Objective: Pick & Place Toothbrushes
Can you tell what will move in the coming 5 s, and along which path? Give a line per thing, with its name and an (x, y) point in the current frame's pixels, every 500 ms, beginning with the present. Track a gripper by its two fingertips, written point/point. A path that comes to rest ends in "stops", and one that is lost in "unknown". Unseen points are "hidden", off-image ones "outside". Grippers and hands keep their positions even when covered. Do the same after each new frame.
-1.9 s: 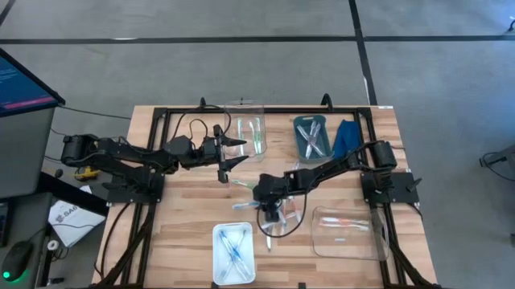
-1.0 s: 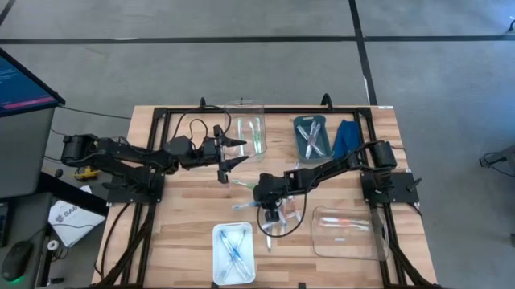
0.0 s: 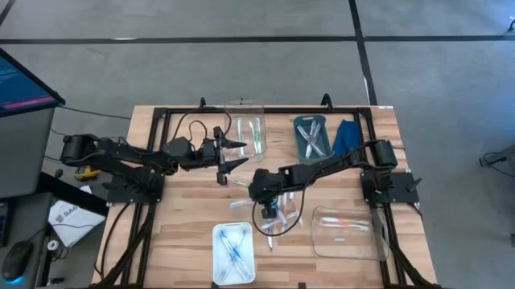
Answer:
light blue toothbrush: (252, 201) (253, 189) (242, 181) (232, 205) (230, 239) (233, 265) (229, 265) (223, 267) (226, 262) (230, 257) (230, 254)
robot's left gripper: (247, 145)/(249, 159) (243, 149)/(244, 163) (234, 155)/(233, 170) (222, 164)/(219, 180) (213, 177)/(207, 194) (198, 202)/(187, 219) (195, 205)/(184, 222) stops
robot's right gripper: (253, 200)/(253, 200) (254, 188)/(254, 187) (245, 181)/(245, 181) (237, 197)/(237, 197) (232, 230)/(232, 230) (235, 263)/(235, 263) (233, 258)/(233, 258) (226, 262)/(226, 262) (230, 250)/(230, 250) (234, 248)/(234, 248) (235, 247)/(235, 247)

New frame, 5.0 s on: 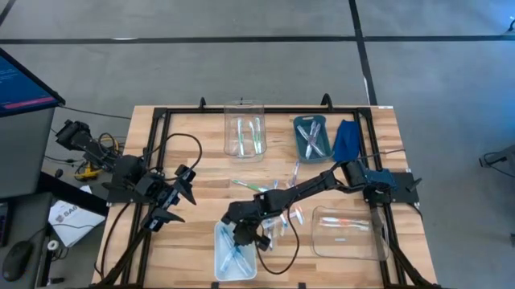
robot's left gripper: (195, 205)/(184, 221) (195, 205)/(184, 221) (195, 205)/(184, 221) (195, 205)/(184, 221) (195, 205)/(184, 221) (195, 205)/(184, 221) (195, 205)/(184, 221) (195, 205)/(184, 222) (200, 201)/(191, 218) (223, 157)/(224, 172) (223, 132)/(227, 144)
robot's right gripper: (235, 247)/(235, 247) (236, 249)/(232, 246) (234, 251)/(228, 245) (232, 251)/(224, 242) (247, 248)/(240, 238) (269, 247)/(264, 240) (285, 262)/(279, 257) (273, 229)/(269, 223) (260, 207)/(258, 200) (248, 180)/(248, 174) (258, 187)/(257, 181)

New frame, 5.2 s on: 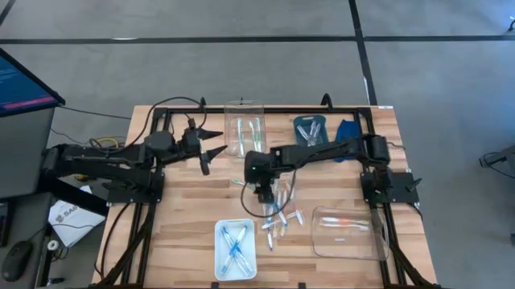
green toothbrush: (253, 187) (253, 187) (253, 187) (252, 187) (251, 188) (251, 187) (251, 186) (250, 186) (249, 187) (248, 183) (245, 163)
robot's left gripper: (224, 133)/(228, 145) (225, 137)/(228, 149) (225, 139)/(228, 151) (225, 139)/(228, 152) (225, 140)/(228, 152) (225, 140)/(228, 152) (225, 139)/(228, 152) (225, 139)/(228, 152) (225, 140)/(228, 152) (225, 140)/(228, 152) (209, 131)/(213, 142)
robot's right gripper: (255, 193)/(254, 184) (257, 195)/(255, 184) (253, 192)/(252, 182) (252, 194)/(252, 184) (253, 197)/(253, 187) (255, 194)/(254, 185) (255, 193)/(254, 185) (254, 191)/(254, 187) (254, 189)/(254, 189) (250, 185)/(250, 185) (245, 165)/(245, 165)

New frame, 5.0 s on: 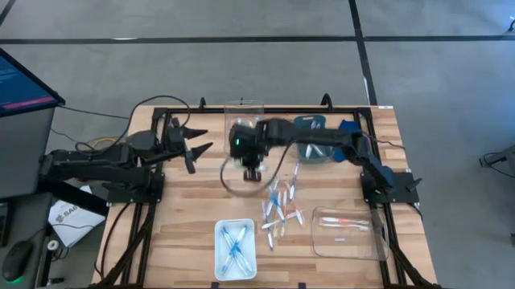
green toothbrush: (245, 163) (243, 115) (244, 105) (251, 124) (253, 131) (253, 136) stops
robot's left gripper: (209, 131)/(213, 142) (203, 130)/(207, 141) (203, 134)/(206, 145) (205, 140)/(205, 152) (205, 149)/(204, 162) (203, 161)/(199, 174) (202, 161)/(198, 174) (202, 161)/(198, 174) (202, 161)/(198, 175) (204, 162)/(200, 175) (212, 164)/(208, 178)
robot's right gripper: (245, 165)/(245, 165) (250, 117)/(250, 117) (246, 110)/(246, 110) (253, 124)/(253, 124) (261, 128)/(261, 128) (260, 135)/(260, 135) (259, 136)/(261, 135) (252, 129)/(262, 126) (255, 134)/(263, 125) (263, 190)/(266, 176) (273, 204)/(278, 189)

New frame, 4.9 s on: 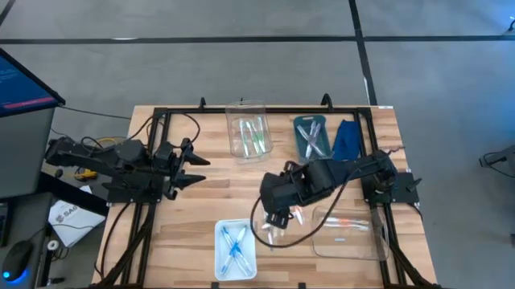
robot's right gripper: (271, 203)/(276, 189) (273, 203)/(275, 188) (278, 206)/(281, 191) (279, 196)/(288, 188) (269, 199)/(279, 196) (269, 188)/(279, 187) (266, 195)/(277, 193) (267, 195)/(277, 194) (267, 191)/(277, 190) (268, 194)/(277, 193) (273, 194)/(274, 194)

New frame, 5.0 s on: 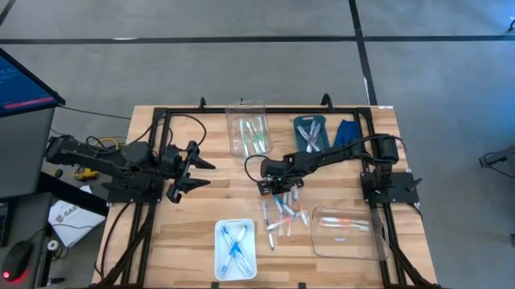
blue and white toothbrush: (279, 200) (282, 191) (282, 181) (286, 186) (285, 191) stops
robot's right gripper: (273, 194)/(274, 194) (274, 190)/(275, 190) (276, 170)/(276, 170) (278, 179)/(278, 179) (276, 185)/(276, 185) (278, 191)/(280, 190) (274, 189)/(277, 187) (274, 186)/(277, 183) (272, 188)/(280, 183) (268, 187)/(274, 182) (269, 186)/(274, 183)

